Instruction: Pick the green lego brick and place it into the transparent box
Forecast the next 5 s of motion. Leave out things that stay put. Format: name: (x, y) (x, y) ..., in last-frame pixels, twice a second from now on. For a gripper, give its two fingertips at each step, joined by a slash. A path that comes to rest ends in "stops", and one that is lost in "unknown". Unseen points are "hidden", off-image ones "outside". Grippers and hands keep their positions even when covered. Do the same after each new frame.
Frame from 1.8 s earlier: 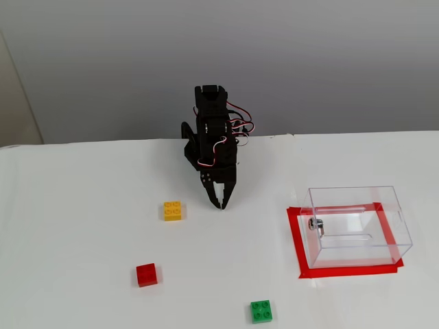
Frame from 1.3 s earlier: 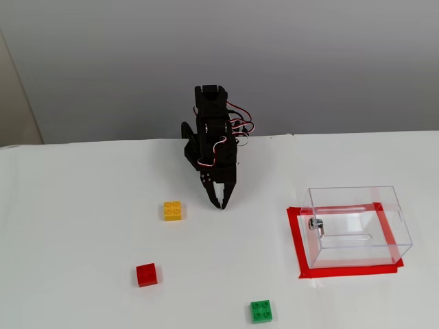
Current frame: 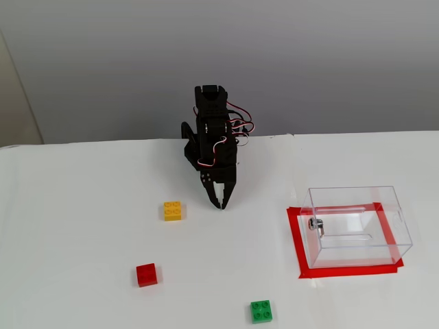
black robot gripper: (219, 208)/(223, 208) (220, 208)/(223, 208) (223, 204)/(227, 204) (233, 199)/(237, 199) (243, 198)/(248, 198) (258, 224)/(263, 223) (257, 250)/(274, 246) (242, 275)/(280, 267) (241, 296)/(284, 287) (241, 308)/(283, 300) (238, 316)/(279, 308)

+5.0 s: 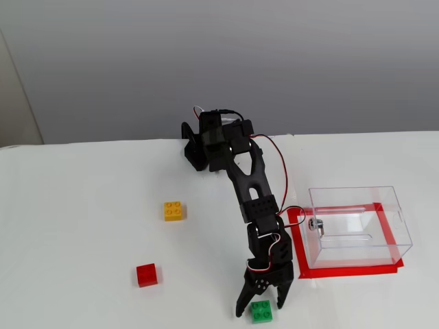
green lego brick: (261, 312) (261, 312) (261, 312) (271, 312) (266, 294) (261, 275) (265, 257) (309, 239) (336, 220) (357, 202) (361, 209)
black robot gripper: (238, 316)/(279, 308) (238, 319)/(279, 312) (248, 320)/(280, 312) (259, 319)/(281, 312) (254, 301)/(276, 294) (249, 282)/(272, 276) (253, 265)/(277, 257) (298, 249)/(318, 234) (328, 231)/(344, 214) (352, 215)/(363, 196) (356, 221)/(366, 203)

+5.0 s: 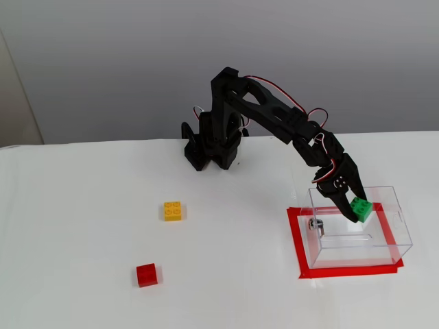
green lego brick: (361, 209) (355, 234) (359, 238) (363, 243) (366, 245) stops
black robot gripper: (356, 221)/(366, 203) (354, 223)/(367, 204) (344, 217)/(354, 204) (335, 210)/(341, 204) (310, 206)/(314, 204) (261, 206)/(266, 206) (230, 207)/(235, 207) (226, 213)/(231, 214) (224, 220)/(228, 221) (222, 216)/(226, 217) (220, 212)/(224, 212)

